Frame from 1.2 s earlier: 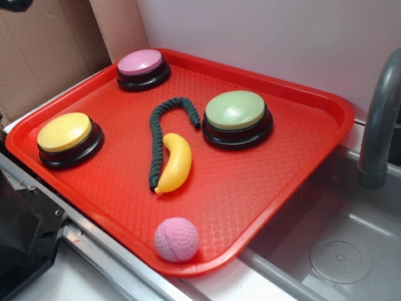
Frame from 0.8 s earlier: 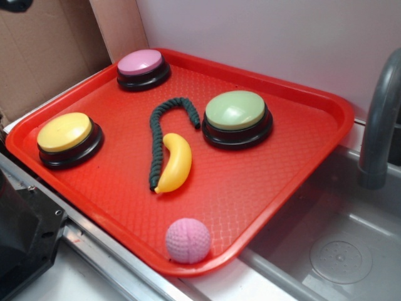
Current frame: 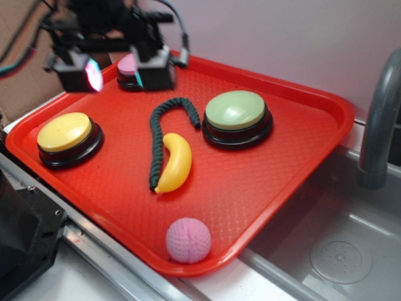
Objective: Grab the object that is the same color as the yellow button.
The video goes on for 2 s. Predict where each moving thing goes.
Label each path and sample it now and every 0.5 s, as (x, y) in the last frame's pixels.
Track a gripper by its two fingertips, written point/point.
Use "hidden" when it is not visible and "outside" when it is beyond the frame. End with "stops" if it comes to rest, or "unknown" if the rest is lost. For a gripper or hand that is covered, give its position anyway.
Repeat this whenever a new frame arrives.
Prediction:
yellow toy banana: (177, 163) (178, 163) (185, 165) (172, 170) (117, 90)
robot's right gripper: (97, 94)/(156, 93) (157, 149)/(209, 151) (180, 165)/(229, 169) (182, 168)/(213, 172) (139, 91)/(166, 101)

